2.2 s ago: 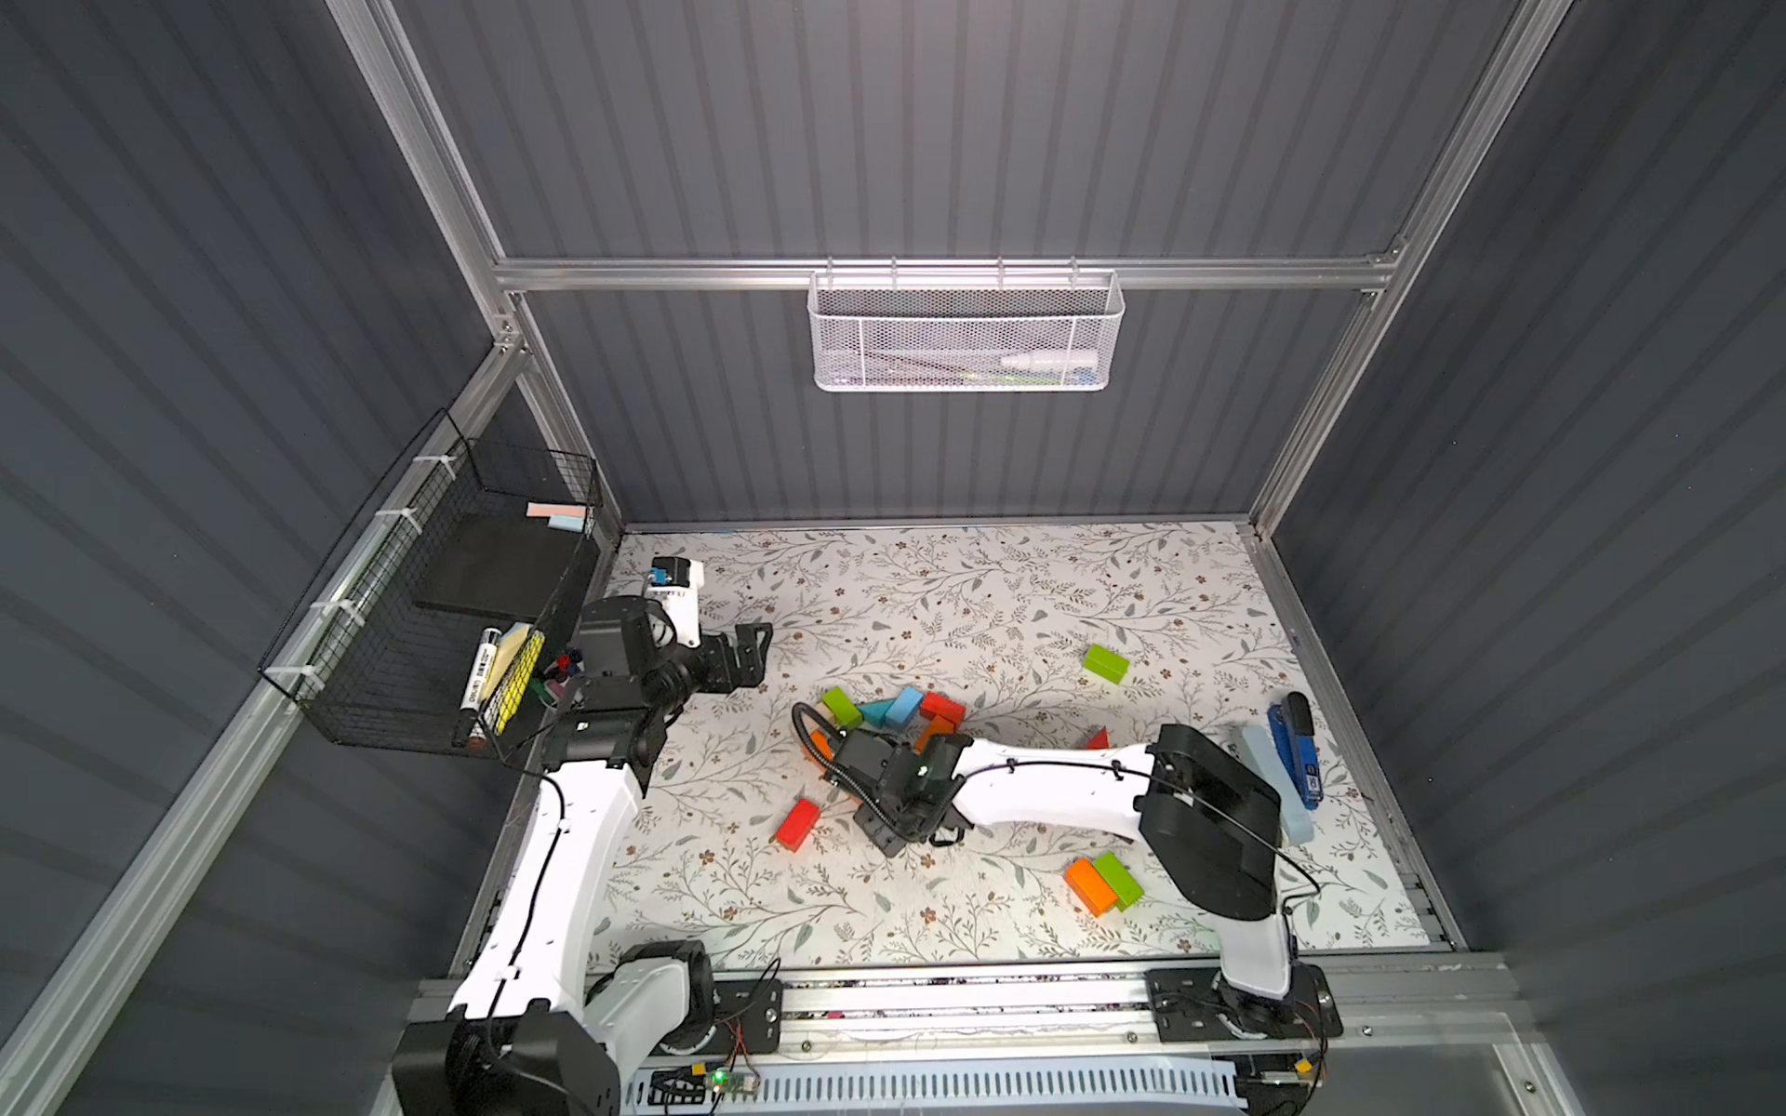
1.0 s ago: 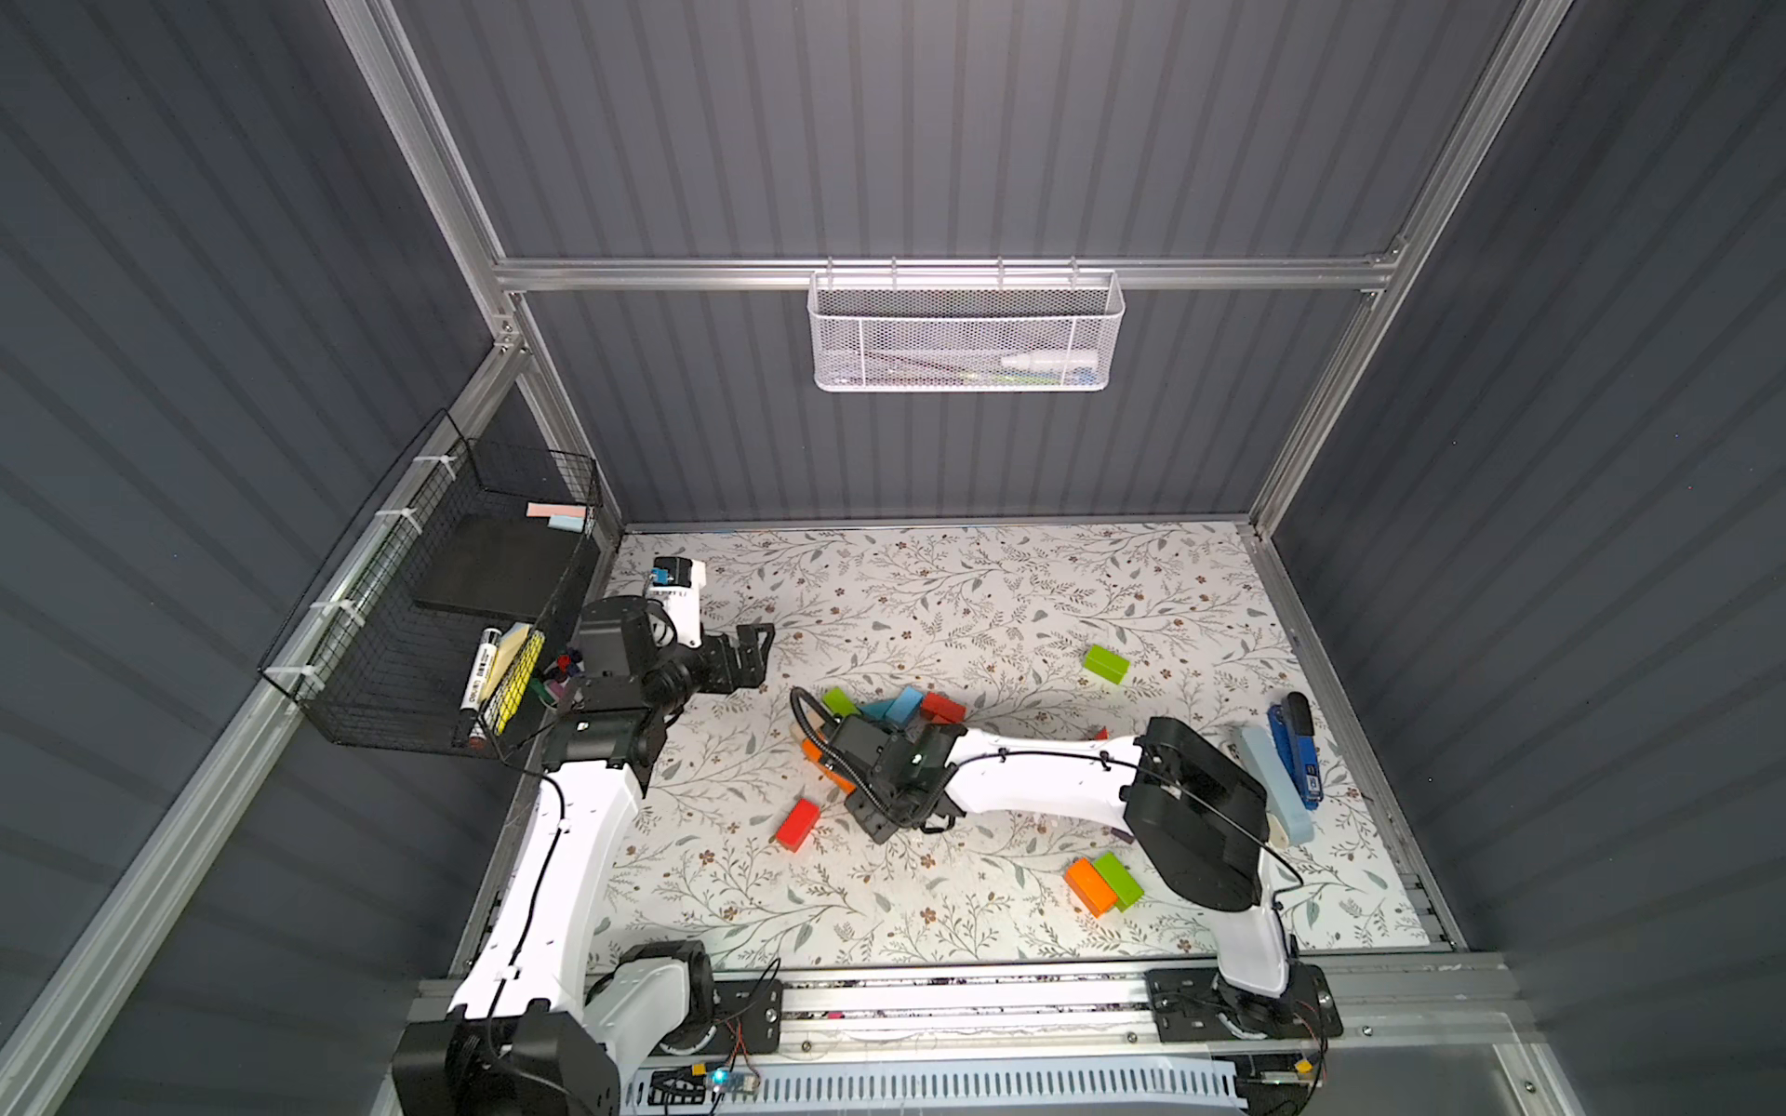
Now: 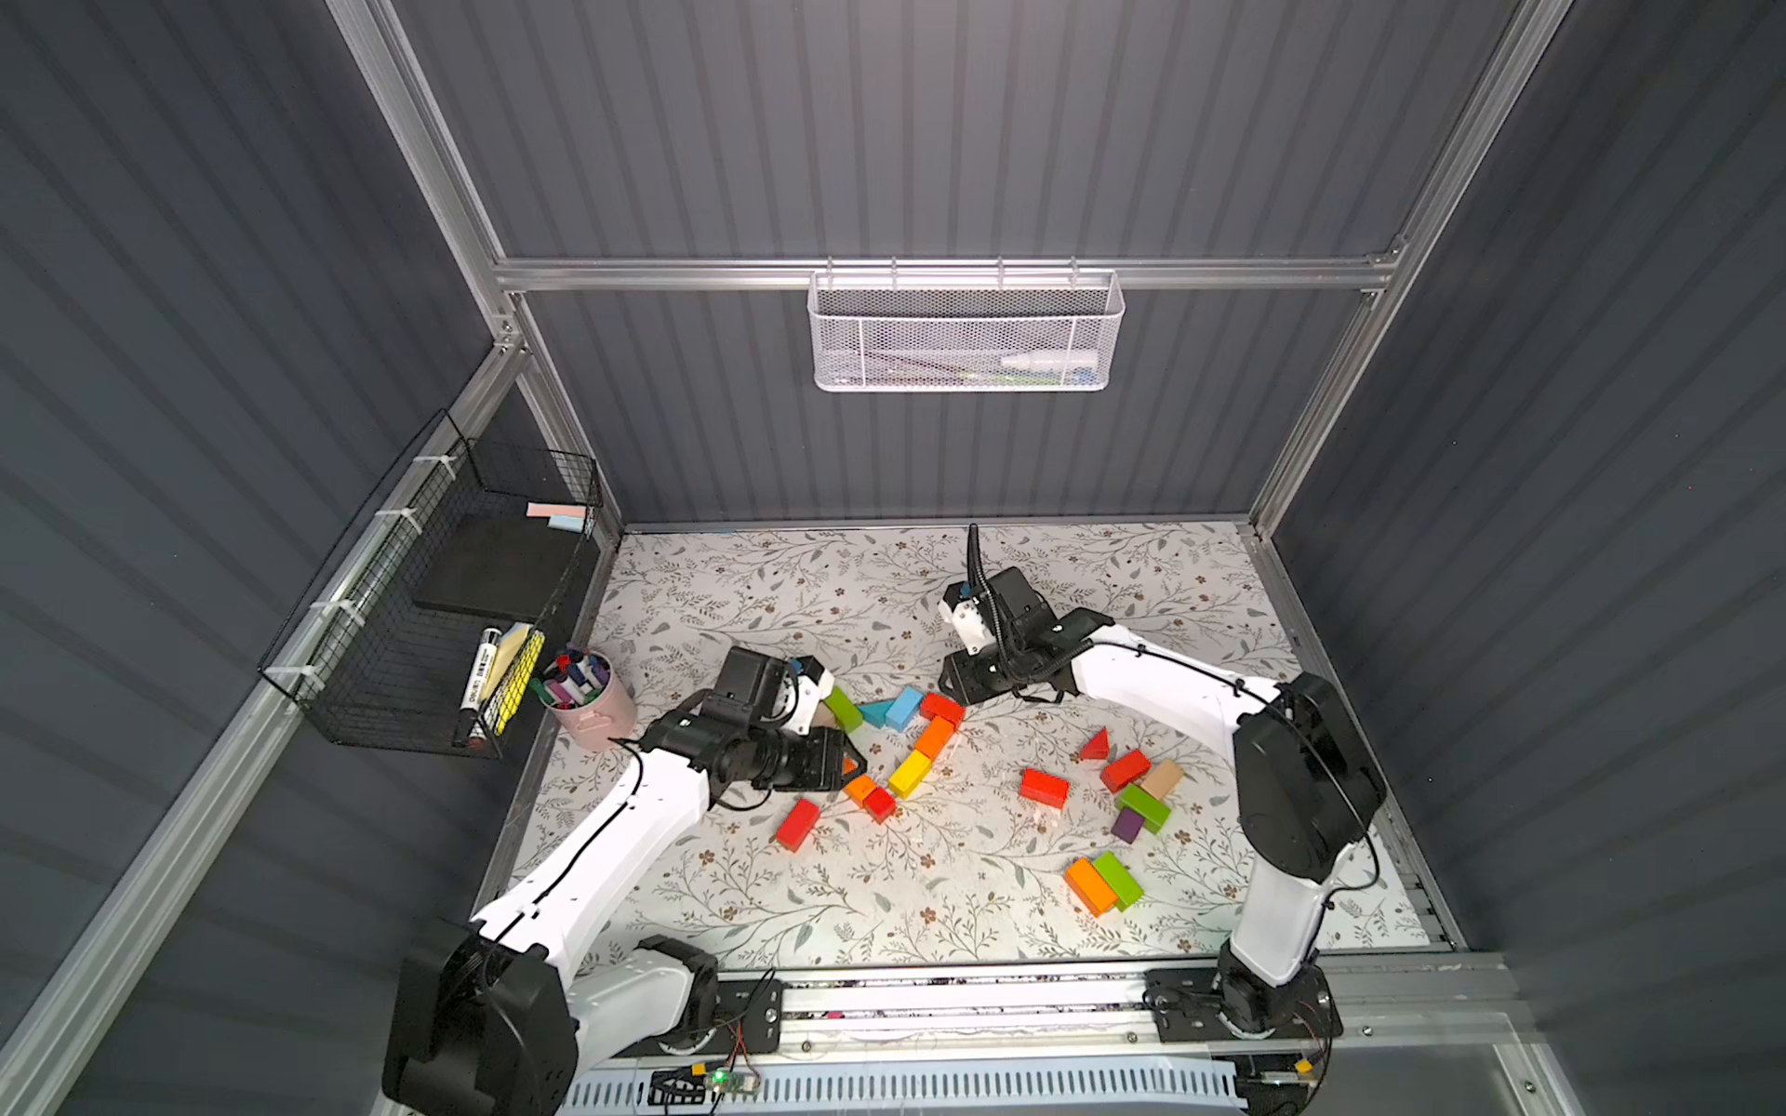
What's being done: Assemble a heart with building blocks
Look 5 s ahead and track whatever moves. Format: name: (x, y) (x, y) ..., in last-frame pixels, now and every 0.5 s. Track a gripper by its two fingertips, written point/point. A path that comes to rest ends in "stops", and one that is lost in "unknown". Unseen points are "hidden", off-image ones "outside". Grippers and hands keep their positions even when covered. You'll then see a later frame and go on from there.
robot's left gripper: (831, 768)/(862, 765) (851, 838)/(877, 837) (849, 855)/(875, 856) (850, 849)/(876, 850) (850, 848)/(876, 849) (851, 846)/(876, 847) (873, 756)/(897, 758) (803, 668)/(829, 665) (789, 650)/(818, 648) (788, 641)/(818, 639) (798, 629)/(835, 634)
robot's right gripper: (941, 683)/(960, 676) (952, 681)/(961, 679) (947, 689)/(954, 687) (941, 693)/(947, 692) (940, 695)/(945, 694) (944, 698)/(949, 698) (975, 701)/(981, 700) (926, 780)/(930, 778) (914, 797)/(918, 795) (907, 795)/(910, 793) (937, 767)/(944, 763)

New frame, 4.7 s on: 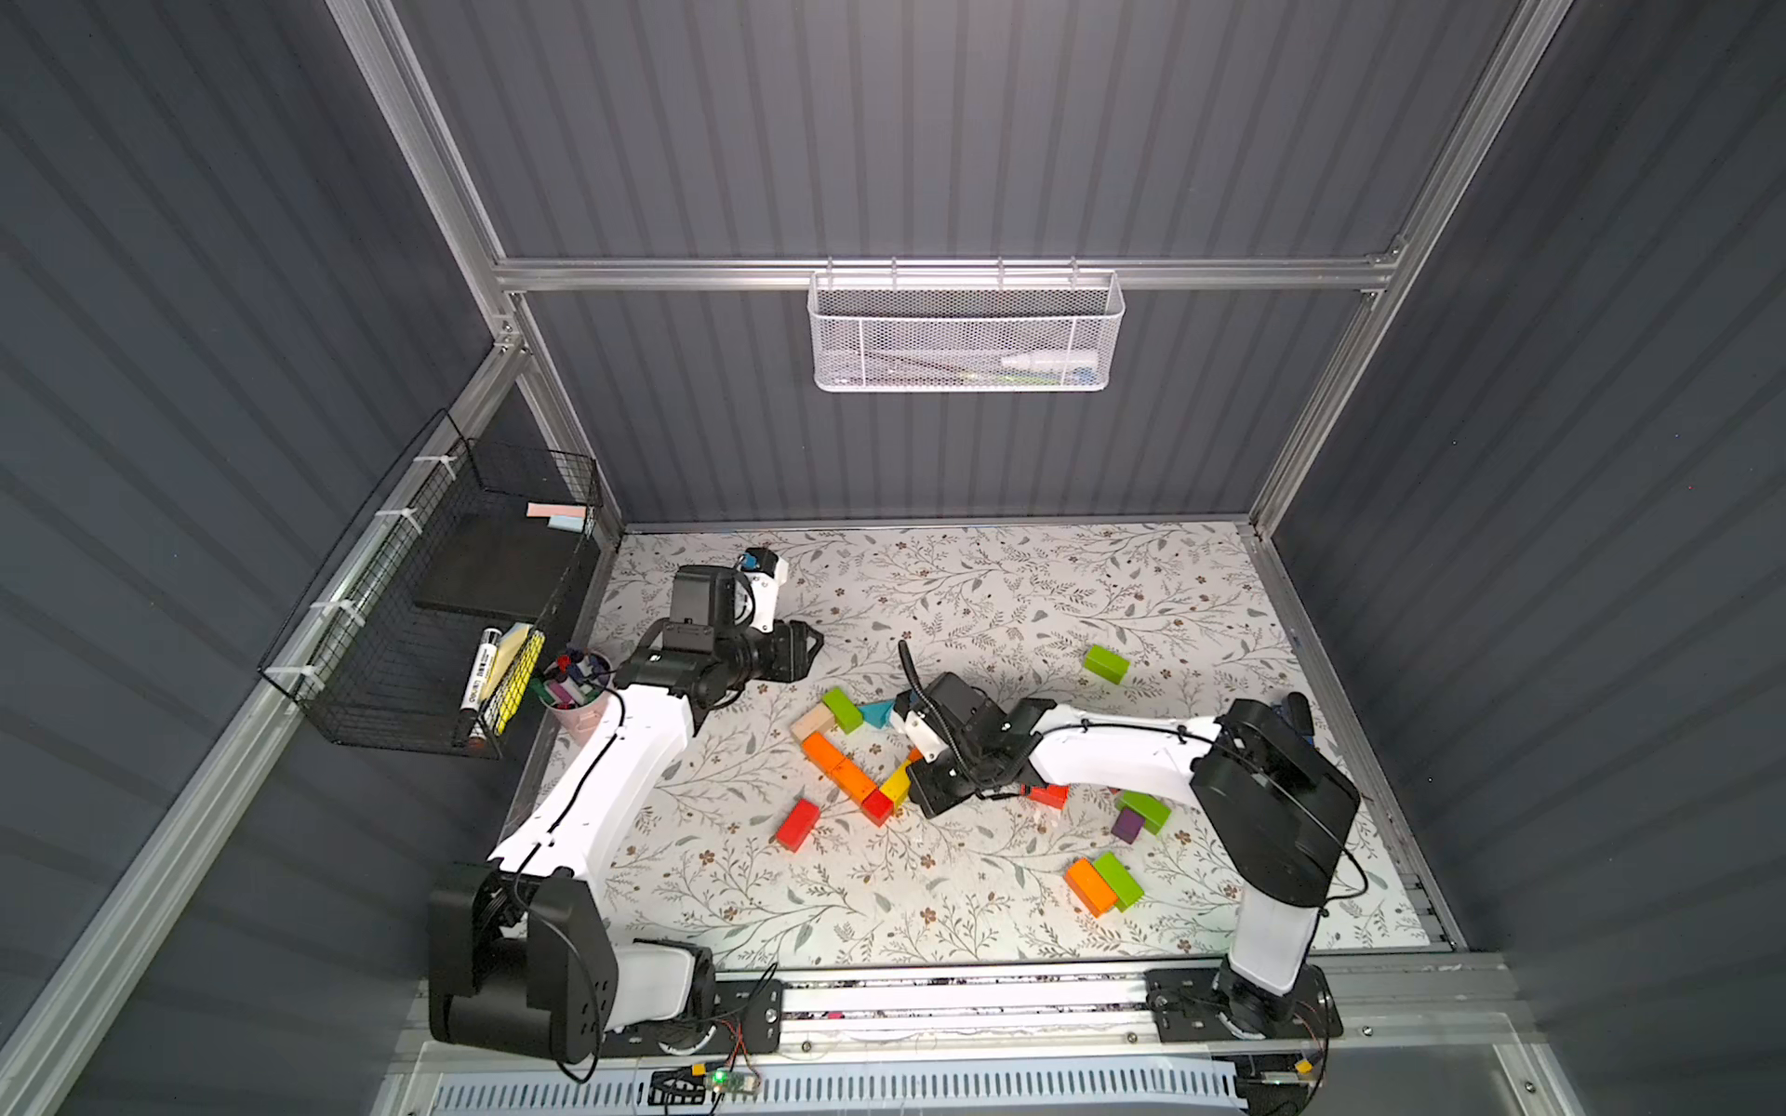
red triangular block: hidden hidden hidden hidden (1094, 742) hidden hidden hidden (1063, 703) stops
robot's left gripper: (789, 639)/(821, 640) (819, 594)/(861, 604) (873, 552)/(916, 574) (873, 555)/(916, 577) (873, 555)/(916, 577) (873, 555)/(916, 578) (873, 555)/(916, 578) (873, 555)/(916, 578) (873, 556)/(916, 578) (880, 559)/(919, 582) (888, 567)/(923, 591)
robot's right gripper: (912, 793)/(915, 791) (988, 763)/(1003, 756) (1077, 753)/(1096, 753) (1066, 754)/(1079, 755) (1056, 715)/(1071, 715) (1085, 731)/(1114, 732) (1082, 742)/(1106, 743) (1058, 714)/(1077, 713) (1077, 684)/(1106, 684) (1089, 654)/(1129, 651) (1085, 652)/(1120, 649)

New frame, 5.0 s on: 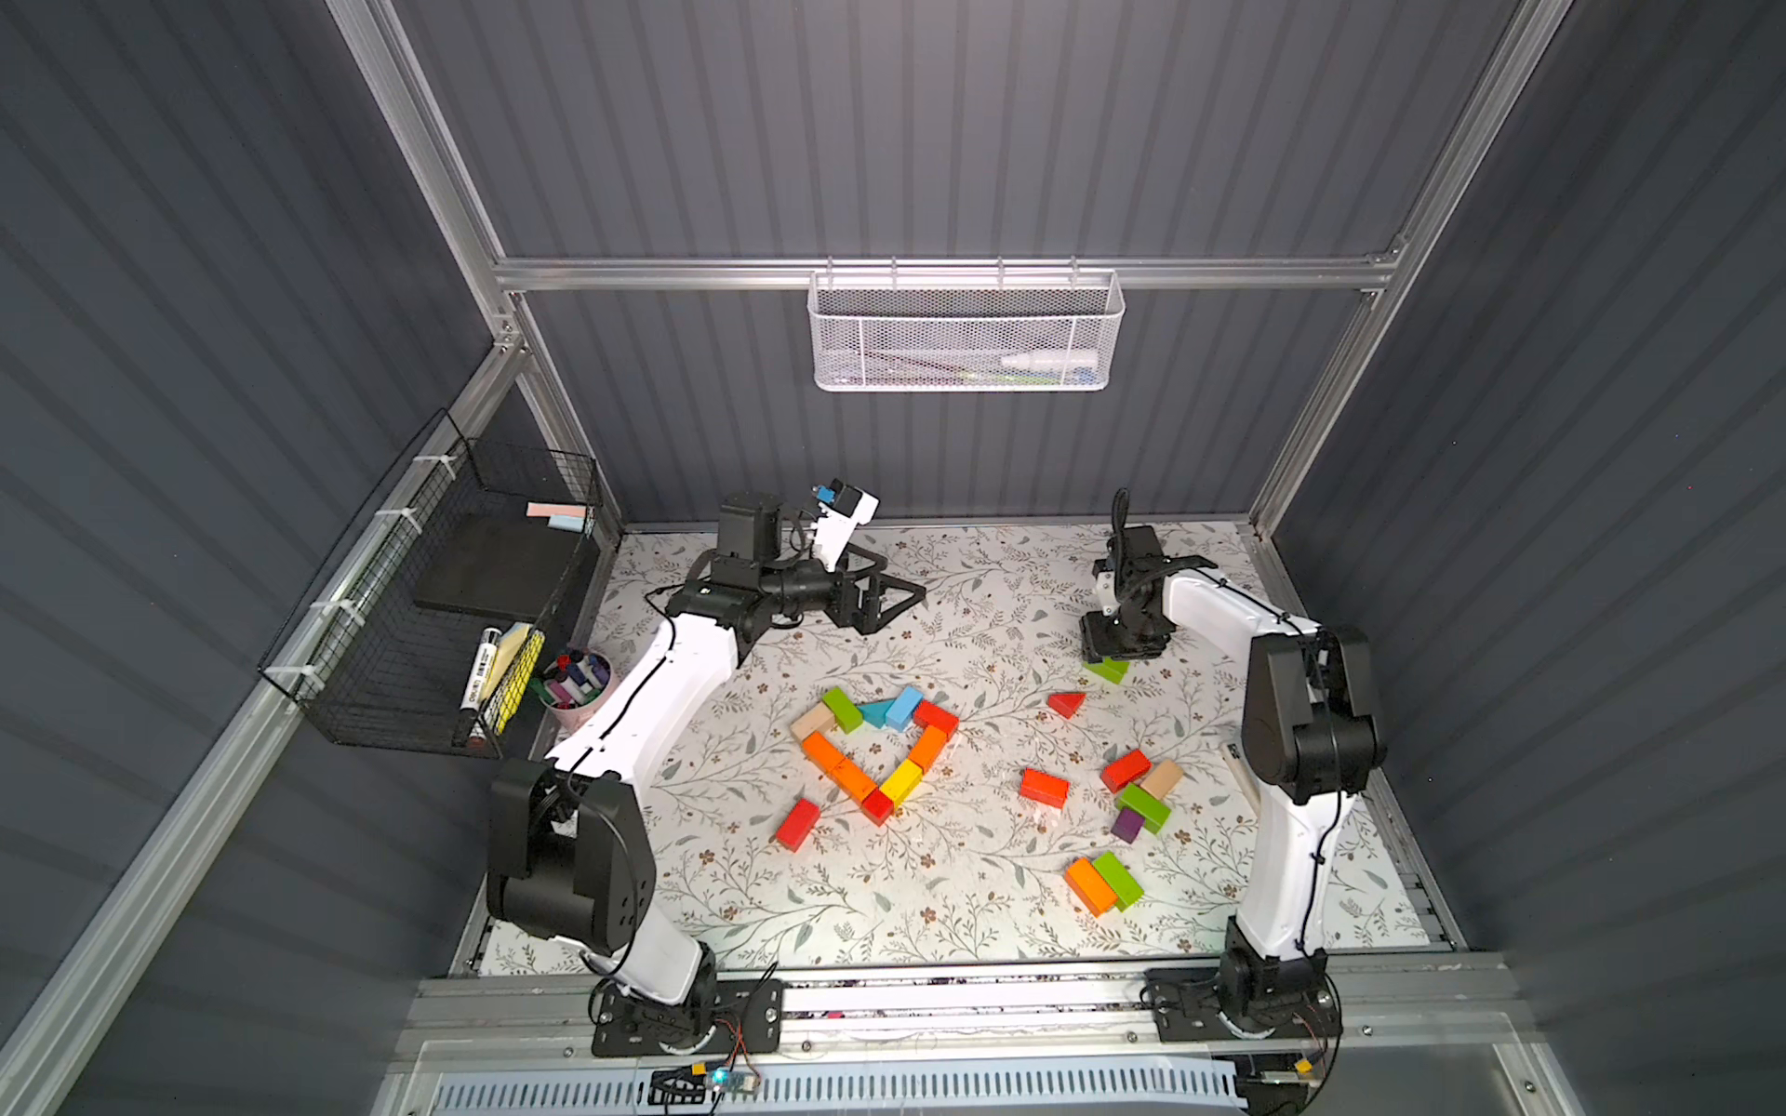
robot's right gripper: (1084, 653)/(1118, 650) (1094, 654)/(1114, 652) (1103, 667)/(1117, 671) (1093, 669)/(1120, 676) (1101, 661)/(1119, 664) (1100, 679)/(1117, 687) (1094, 680)/(1111, 688) (1087, 684)/(1113, 697) (1106, 687)/(1133, 700) (1123, 715)/(1123, 715) (1112, 717)/(1112, 717)

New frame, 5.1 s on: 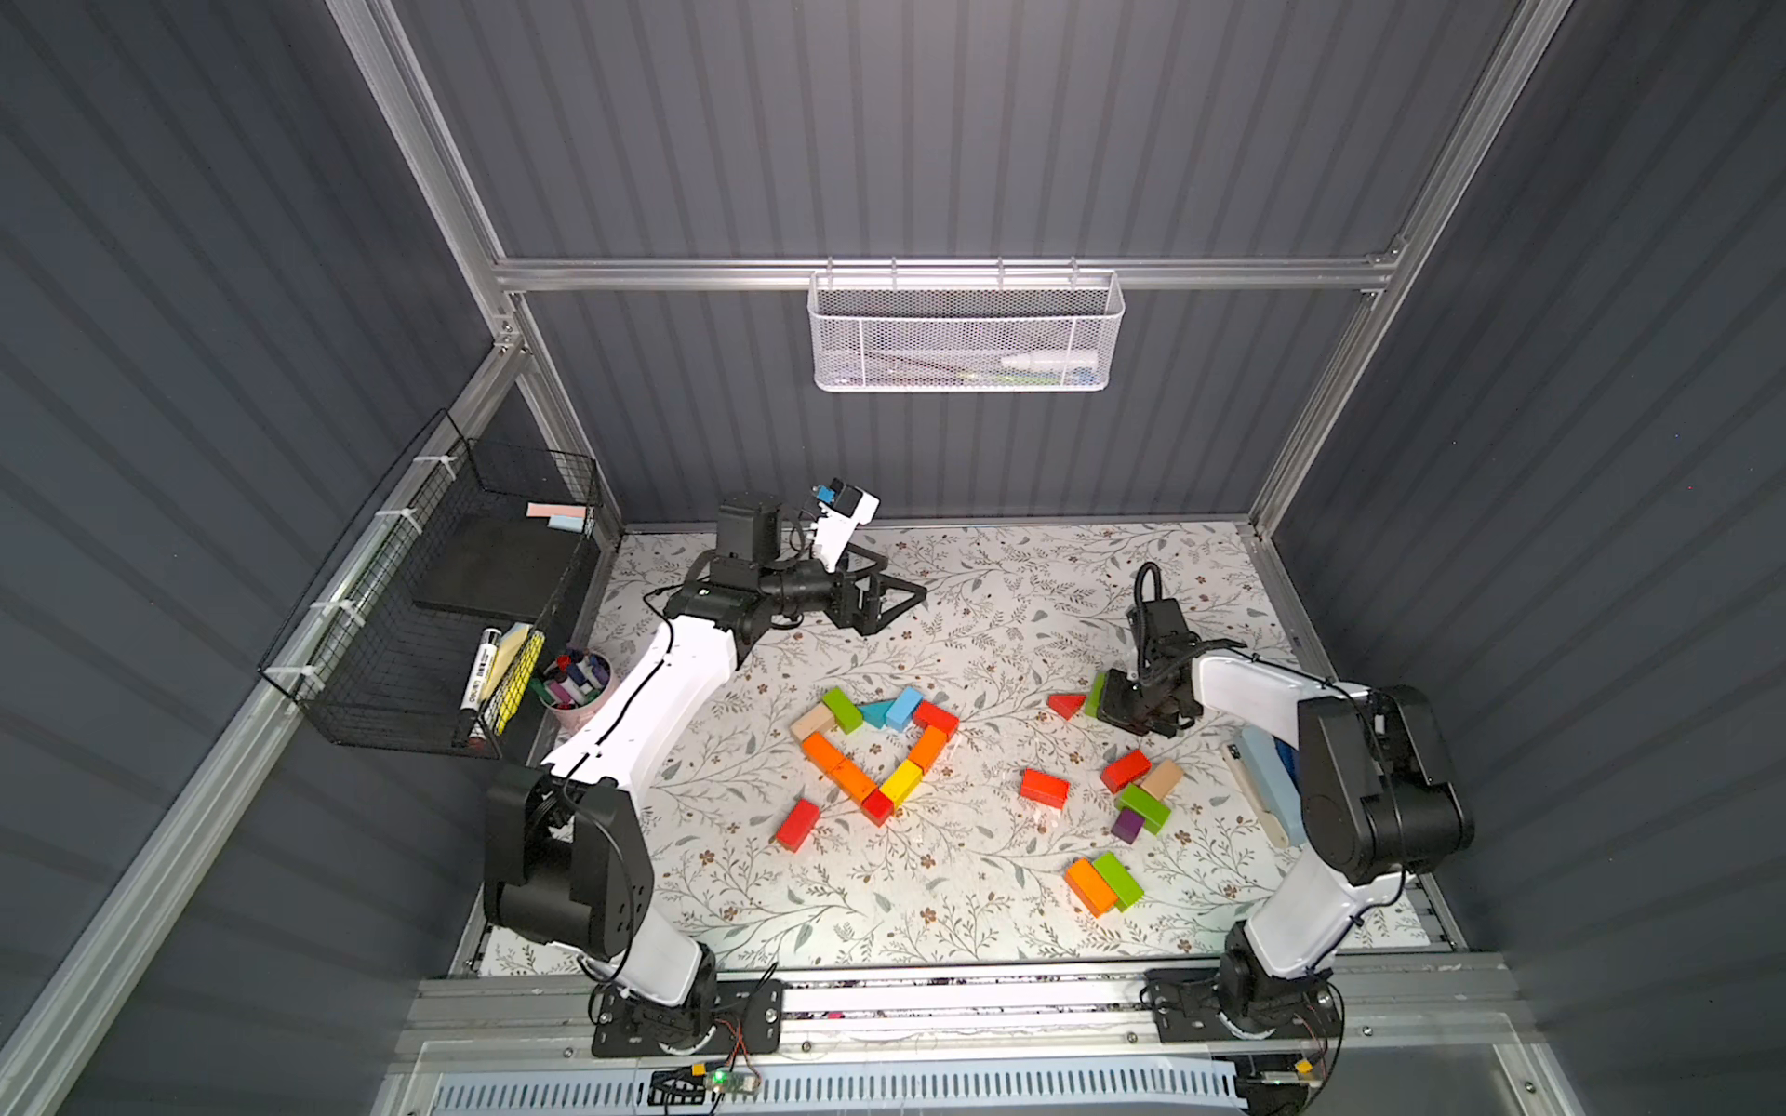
red rectangular block: (1044, 787) (1044, 787) (1044, 787) (1044, 787) (1044, 787) (1037, 770) (1035, 764) (1035, 766) (1033, 758) (1024, 717) (1024, 709)
robot's right gripper: (1111, 716)/(1111, 716) (1105, 712)/(1105, 712) (1103, 713)/(1105, 713) (1026, 765)/(1062, 754) (1029, 791)/(1058, 770) (1019, 759)/(1031, 748) (1001, 737)/(1018, 720) (1017, 763)/(1037, 742) (1018, 760)/(1032, 745) (1006, 713)/(1018, 699) (1011, 704)/(1024, 688)

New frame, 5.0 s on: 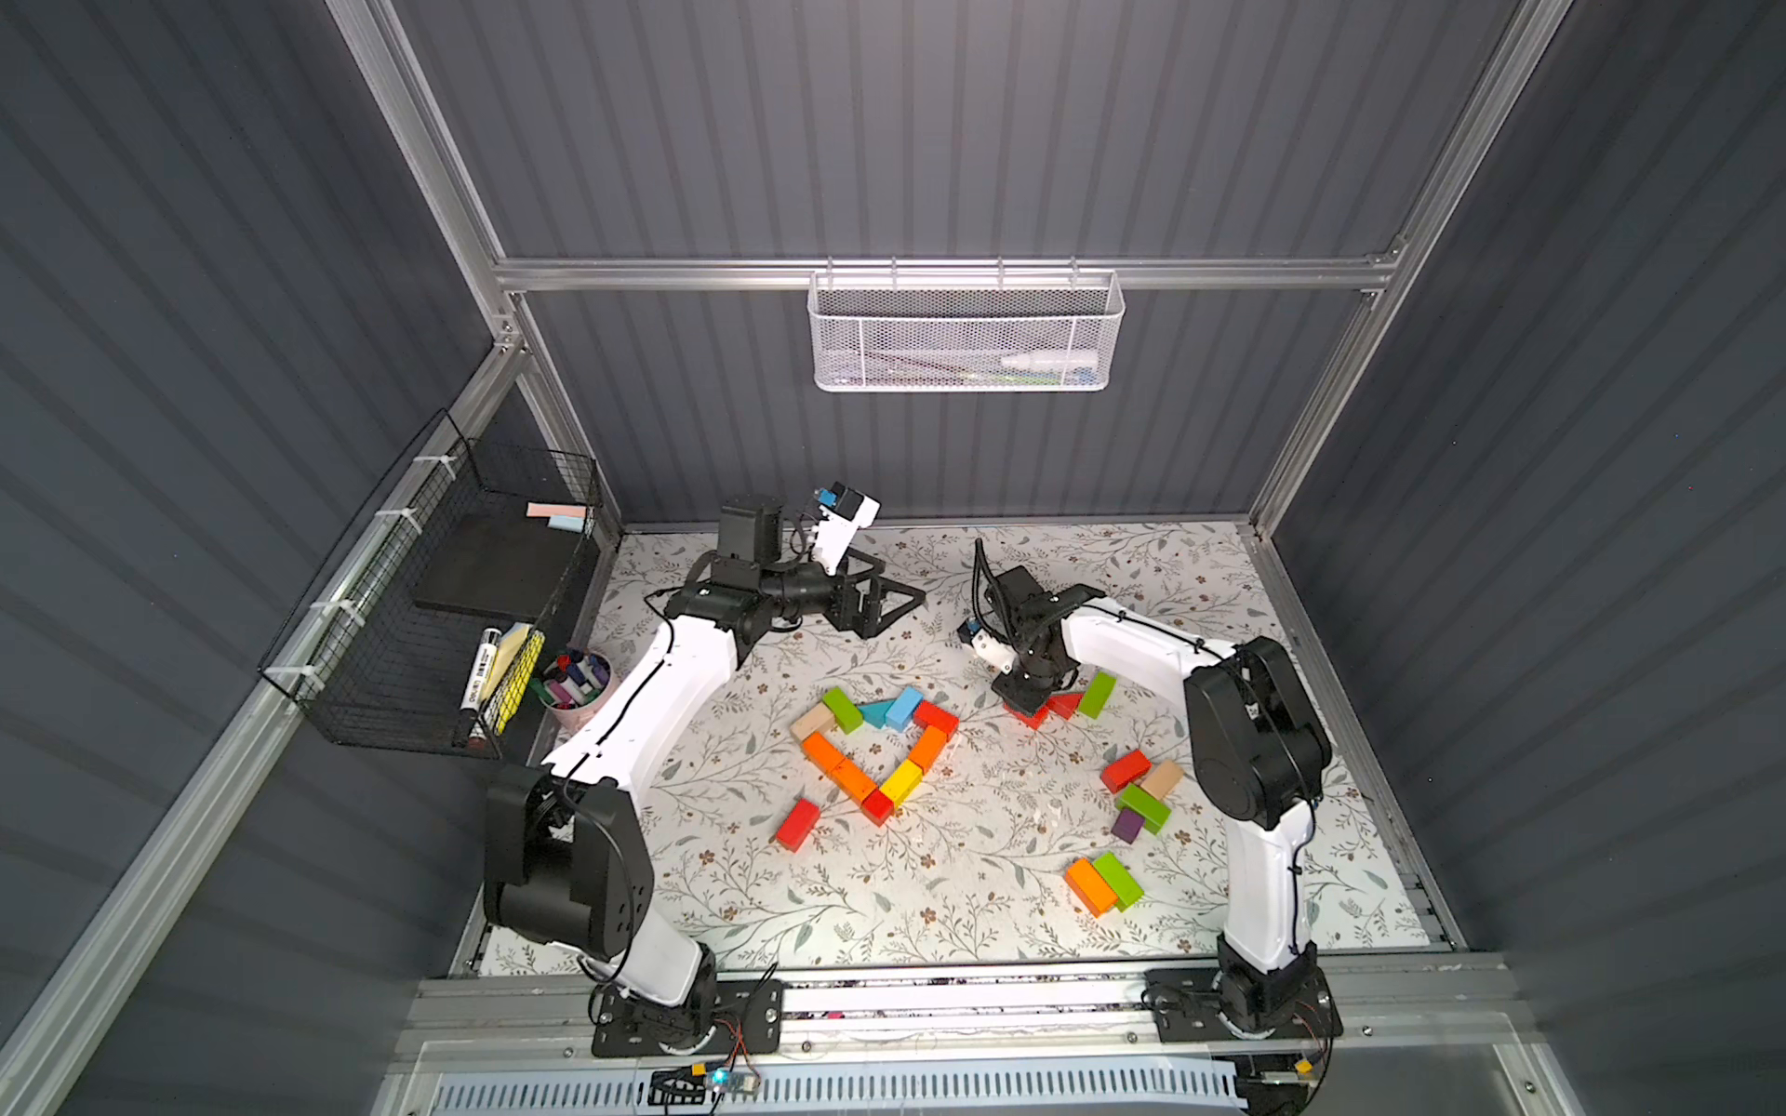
robot's right gripper: (1011, 704)/(1024, 688) (1013, 699)/(1024, 685) (1014, 696)/(1025, 682) (1015, 696)/(1026, 682) (1015, 697)/(1027, 682) (1018, 696)/(1029, 682) (1020, 705)/(1035, 687) (1012, 685)/(1038, 660) (1086, 716)/(1128, 718) (1103, 753)/(1145, 770) (1094, 744)/(1132, 761)

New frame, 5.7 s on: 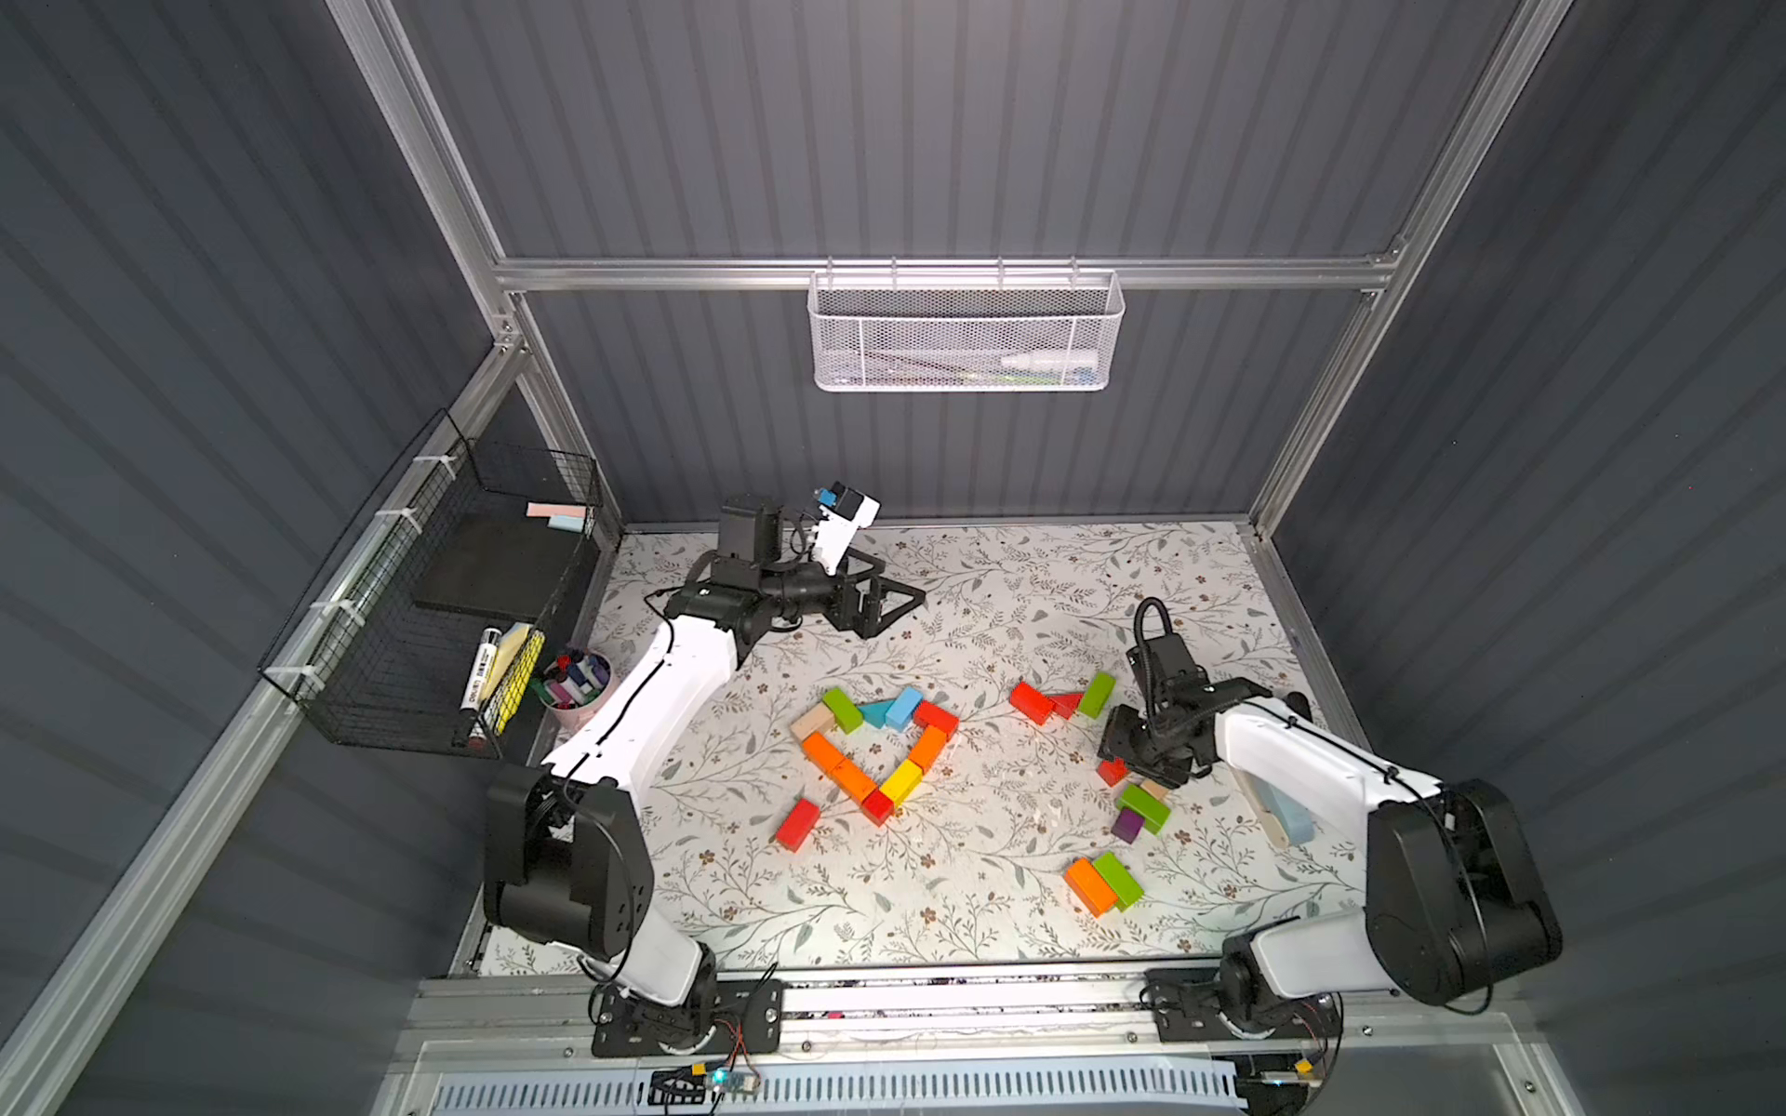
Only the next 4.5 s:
red rectangular block: (1119, 764) (1125, 764) (1077, 776) (1027, 759) (1019, 757) (1011, 755) (1004, 753) (1002, 751) (1000, 747) (996, 737)
robot's left gripper: (886, 570)/(923, 595) (885, 569)/(922, 595) (883, 569)/(923, 595) (855, 602)/(913, 627) (875, 664)/(935, 690) (952, 712)/(1002, 743) (1000, 716)/(1032, 735) (995, 735)/(1019, 750) (996, 737)/(1015, 749) (1001, 723)/(1018, 734)
robot's right gripper: (1103, 747)/(1141, 763) (1112, 751)/(1131, 760) (1062, 761)/(1082, 767) (1008, 739)/(1037, 750) (989, 745)/(1017, 755) (1040, 748)/(1079, 747) (1118, 795)/(1168, 775) (1138, 816)/(1190, 785) stops

